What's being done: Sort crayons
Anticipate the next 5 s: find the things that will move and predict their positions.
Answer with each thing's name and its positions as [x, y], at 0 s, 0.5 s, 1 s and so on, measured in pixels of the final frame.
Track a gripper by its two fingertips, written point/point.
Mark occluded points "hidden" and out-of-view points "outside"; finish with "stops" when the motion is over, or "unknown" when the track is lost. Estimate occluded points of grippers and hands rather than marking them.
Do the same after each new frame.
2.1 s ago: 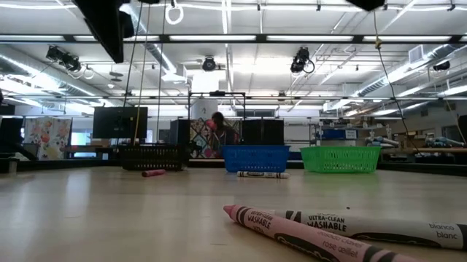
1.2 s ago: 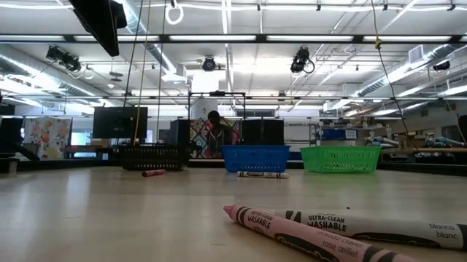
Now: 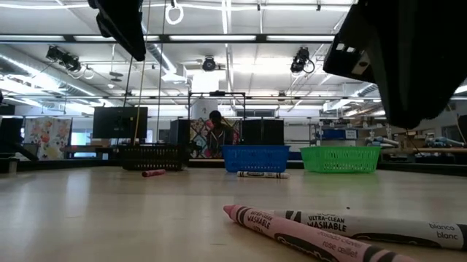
white crayon: [374, 227] [374, 227] [374, 227] [374, 227] [373, 227] [370, 228] [362, 225] [343, 211] [342, 208] [344, 205] [339, 191]
carnation pink crayon: [320, 239] [320, 239] [320, 239] [320, 239] [315, 240] [294, 242] [281, 244] [296, 242] stops
robot's left gripper: [142, 61]/[143, 55] [148, 63]/[149, 57] [148, 63]/[150, 57] [148, 63]/[150, 57] [156, 62]/[157, 57] stops
robot's right gripper: [423, 112]/[407, 121] [359, 92]/[352, 109] [365, 124]/[361, 137] [395, 137]/[383, 149] [396, 176]/[383, 181] [415, 216]/[400, 217] [395, 253]/[387, 249] [372, 241]/[370, 236] [402, 252]/[396, 246] [403, 252]/[399, 248] [392, 230]/[390, 229]

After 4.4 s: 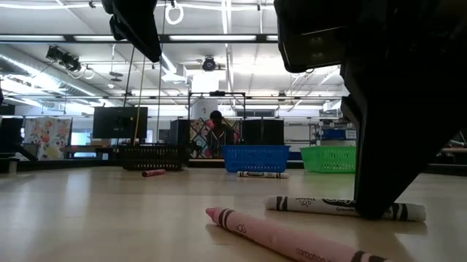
white crayon: [345, 207] [340, 194] [335, 180] [331, 162] [328, 129] [334, 111] [339, 125] [339, 135] hidden hidden hidden
robot's left gripper: [157, 62]/[159, 56] [157, 61]/[159, 56] [157, 61]/[158, 56] [156, 62]/[157, 56] [156, 62]/[157, 57] [155, 62]/[157, 57] [156, 62]/[157, 57] [156, 62]/[157, 57] [148, 65]/[148, 60] [116, 79]/[111, 75] [20, 51]/outside
robot's right gripper: [404, 252]/[398, 247] [396, 240]/[395, 239] [380, 207]/[378, 207] [345, 148]/[345, 148] [332, 102]/[332, 102] [341, 109]/[341, 109] [345, 123]/[346, 123] [338, 135]/[338, 135] [338, 141]/[339, 140] [339, 140]/[340, 138] [345, 138]/[345, 136]

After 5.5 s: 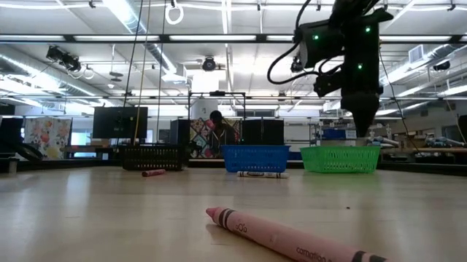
pink crayon: hidden hidden hidden hidden hidden hidden hidden hidden hidden [71, 98] [131, 110]
robot's left gripper: outside outside outside outside outside outside outside outside outside [56, 102]/[54, 102] [118, 113]/[118, 113]

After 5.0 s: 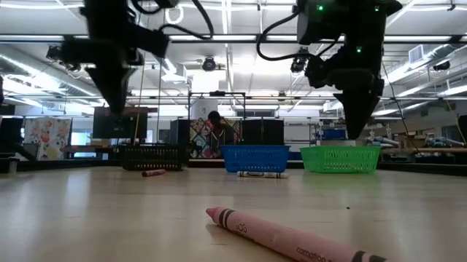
pink crayon: [131, 110] [147, 130] [150, 135] [152, 137] hidden hidden hidden hidden hidden hidden hidden
robot's left gripper: [118, 113]/[118, 113] [141, 130]/[141, 130] [146, 137]/[146, 137] [145, 138]/[145, 138] [147, 138]/[147, 138] [144, 126]/[143, 127] [133, 91]/[130, 88] [119, 79]/[115, 75] [113, 76]/[108, 71] [113, 76]/[109, 70] [116, 77]/[112, 72]
robot's right gripper: [354, 137]/[356, 137] [345, 136]/[347, 136] [333, 134]/[336, 135] [323, 132]/[326, 133] [291, 117]/[295, 120] [287, 114]/[291, 117] [272, 152]/[276, 152] [261, 156]/[265, 157] [262, 181]/[266, 180] [267, 182]/[268, 182] [266, 168]/[267, 168]

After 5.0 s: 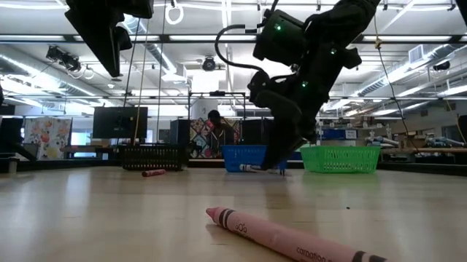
white crayon: [265, 170] [282, 150] [298, 130] [327, 126] [339, 142] hidden hidden hidden hidden hidden hidden
robot's left gripper: [116, 77]/[112, 72] [116, 77]/[112, 72] [116, 77]/[112, 72] [116, 77]/[112, 72] [117, 76]/[113, 71] [124, 92]/[123, 89] [134, 116]/[136, 115] [142, 123]/[147, 123] [155, 146]/[163, 145] [151, 163]/[159, 164] [152, 163]/[161, 164]
robot's right gripper: [266, 168]/[267, 168] [281, 170]/[281, 170] [297, 129]/[297, 129] [324, 122]/[324, 122] [342, 141]/[342, 140] [340, 144]/[341, 143] [339, 144]/[342, 142] [344, 127]/[347, 127] [347, 125]/[351, 125] stops

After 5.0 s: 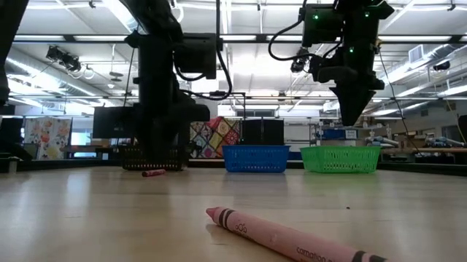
red crayon: [154, 172] [154, 172] [156, 172] [171, 163] [203, 142] [223, 129] [240, 125] [249, 129] [247, 139] hidden hidden
robot's left gripper: [152, 163]/[161, 164] [149, 181]/[157, 184] [152, 182]/[153, 182] [173, 165]/[174, 165] [208, 140]/[209, 140] [222, 130]/[222, 130] [242, 123]/[242, 123] [250, 133]/[250, 133] [245, 138]/[246, 138] [235, 112]/[236, 112] [209, 77]/[205, 74]
robot's right gripper: [347, 125]/[350, 124] [347, 124]/[350, 124] [347, 124]/[350, 124] [346, 124]/[350, 124] [346, 124]/[350, 124] [347, 124]/[350, 124] [354, 120]/[358, 121] [365, 115]/[369, 116] [372, 113]/[376, 114] [415, 104]/[416, 107] outside

